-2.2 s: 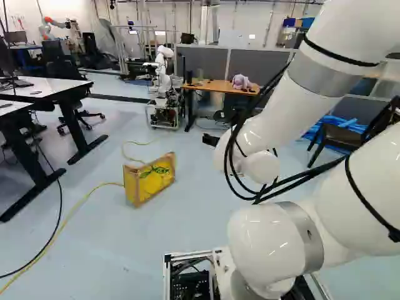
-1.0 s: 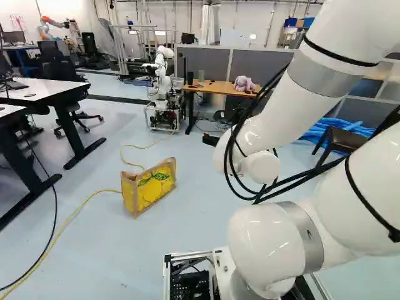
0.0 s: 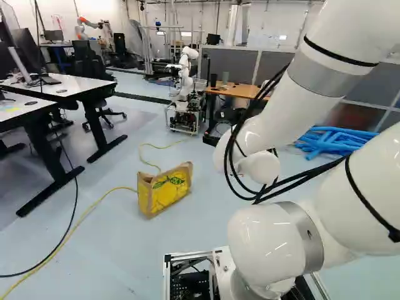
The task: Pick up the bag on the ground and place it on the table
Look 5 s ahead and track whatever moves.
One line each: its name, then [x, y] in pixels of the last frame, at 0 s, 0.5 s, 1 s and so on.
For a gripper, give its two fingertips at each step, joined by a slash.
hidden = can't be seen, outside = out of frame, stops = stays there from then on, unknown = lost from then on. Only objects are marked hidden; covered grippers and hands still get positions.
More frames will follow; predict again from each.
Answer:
yellow lemon-print tote bag: [164, 190] [179, 192] [190, 196] [196, 202] stops
robot's right gripper: [207, 135]/[234, 134] [207, 135]/[234, 134] [207, 135]/[234, 134] [207, 135]/[234, 134] [206, 132]/[232, 131] [204, 127]/[229, 126] [204, 123]/[228, 123] [203, 124]/[226, 125] [202, 129]/[224, 131] [200, 135]/[220, 138] [198, 141]/[217, 146]

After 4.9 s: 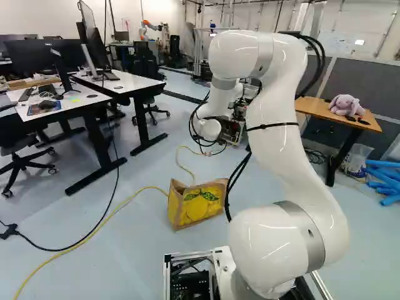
robot's right gripper: [198, 140]/[218, 145] [198, 147]/[216, 153] [197, 153]/[214, 162] [196, 160]/[211, 170] [195, 166]/[209, 177] [193, 171]/[205, 184] [193, 175]/[202, 190] [195, 179]/[204, 194] [196, 182]/[205, 197] [196, 185]/[205, 200] [196, 188]/[205, 203]

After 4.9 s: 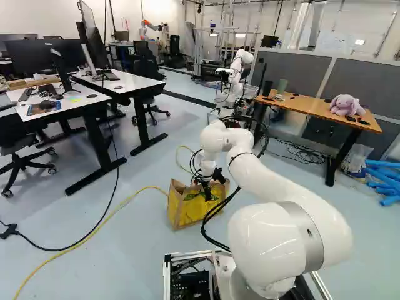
yellow lemon-print tote bag: [198, 203] [198, 203] [195, 203] [194, 202] [194, 200] [194, 198] [194, 197] [194, 196] [194, 195] [195, 194] [197, 192]
robot's right gripper: [196, 188]/[205, 203] [197, 192]/[203, 201] [200, 196]/[200, 197] [200, 193]/[200, 194] [200, 190]/[201, 191] [201, 187]/[201, 188] [201, 185]/[201, 185] [200, 182]/[201, 183] [201, 179]/[202, 180] [202, 176]/[203, 176] [204, 172]/[204, 173]

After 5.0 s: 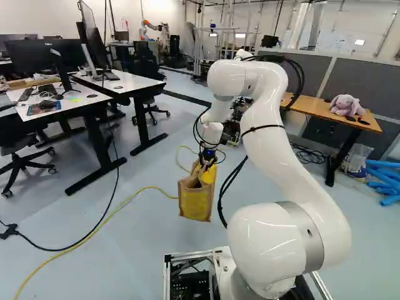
yellow lemon-print tote bag: [197, 192] [200, 188] [201, 185] [203, 181] [206, 175] [209, 172] [211, 168] [212, 166] [214, 163] [215, 160] [217, 155]
robot's right gripper: [204, 172]/[204, 173] [205, 168]/[205, 168] [205, 165]/[205, 165] [205, 162]/[206, 162] [206, 157]/[207, 157] [208, 153]/[208, 153] [209, 150]/[210, 150] [210, 148]/[211, 148] [211, 145]/[212, 145] [213, 141]/[213, 141] [214, 136]/[215, 136]

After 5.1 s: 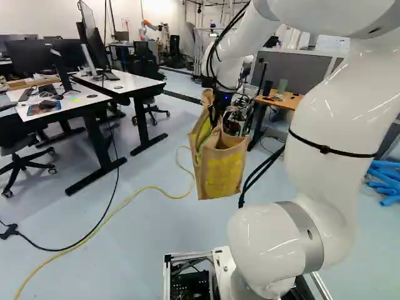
yellow lemon-print tote bag: [217, 154] [219, 147] [221, 141] [224, 134] [226, 128] [227, 122] stops
robot's right gripper: [214, 134]/[215, 134] [215, 127]/[215, 127] [216, 122]/[217, 122] [218, 116]/[219, 116] [220, 109]/[221, 110] [221, 103]/[222, 103] stops

